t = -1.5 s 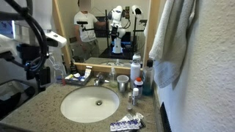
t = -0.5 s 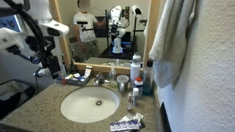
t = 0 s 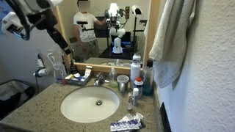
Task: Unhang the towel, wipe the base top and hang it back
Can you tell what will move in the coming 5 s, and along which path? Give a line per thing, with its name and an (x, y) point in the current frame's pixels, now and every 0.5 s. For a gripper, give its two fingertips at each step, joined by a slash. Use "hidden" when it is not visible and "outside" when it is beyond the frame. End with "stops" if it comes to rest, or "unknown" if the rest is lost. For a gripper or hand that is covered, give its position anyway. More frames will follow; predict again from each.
light grey towel: (173, 34) (173, 34) (173, 34) (173, 34) (173, 34) (173, 34) (173, 34) (173, 34) (167, 29) (152, 25) (126, 31)
gripper: (70, 52)/(63, 45) (87, 29)/(81, 24) (112, 1)/(105, 1) outside outside outside outside outside outside outside outside

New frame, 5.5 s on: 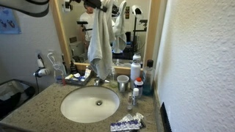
light grey towel: (101, 40) (78, 53) (62, 69) (52, 84) (42, 99) (40, 105) (39, 108) (40, 105) (43, 101) (45, 100) (46, 101)
gripper: (106, 10)/(105, 10) (83, 29)/(82, 29) (66, 46)/(65, 46) (51, 62)/(50, 61) (44, 81)/(42, 80) (39, 91)/(37, 91) (36, 96)/(34, 95) (39, 96)/(37, 96) (49, 90)/(47, 90) (57, 88)/(55, 87) (57, 90)/(56, 90)

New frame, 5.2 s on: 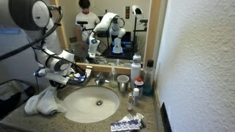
light grey towel: (46, 102) (43, 108) (40, 112) (37, 116) (36, 115) (38, 109) (41, 106) (44, 105) (44, 106) (45, 108) (43, 109)
gripper: (57, 92)/(55, 91) (56, 98)/(54, 97) (49, 108)/(48, 107) (42, 108)/(41, 107) (39, 105)/(38, 104) (43, 98)/(41, 97) (48, 95)/(47, 94) (53, 93)/(52, 93) (59, 93)/(58, 93) (59, 96)/(58, 96) (57, 99)/(56, 99)

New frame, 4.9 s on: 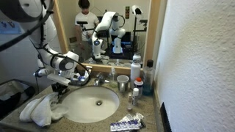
light grey towel: (43, 109) (41, 111) (39, 111) (44, 111) (49, 110) (62, 99) (77, 76) (88, 44) (100, 18) (114, 6) (136, 2)
gripper: (57, 99)/(56, 98) (53, 100)/(52, 100) (47, 100)/(45, 99) (53, 96)/(52, 95) (66, 97)/(65, 96) (72, 83)/(71, 82) (82, 55)/(81, 55) (90, 15)/(89, 15) outside outside outside

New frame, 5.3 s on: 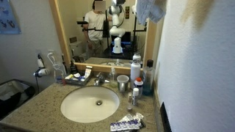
light grey towel: (151, 0) (168, 0) (172, 0) (173, 0) (175, 0) (175, 0) (175, 3) (175, 4) (174, 6) (175, 14) (174, 23)

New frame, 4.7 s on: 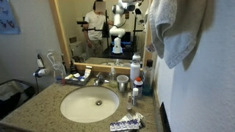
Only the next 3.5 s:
light grey towel: (176, 18) (173, 25) (166, 28) (167, 32) (166, 33) (168, 33) (171, 34) (171, 34)

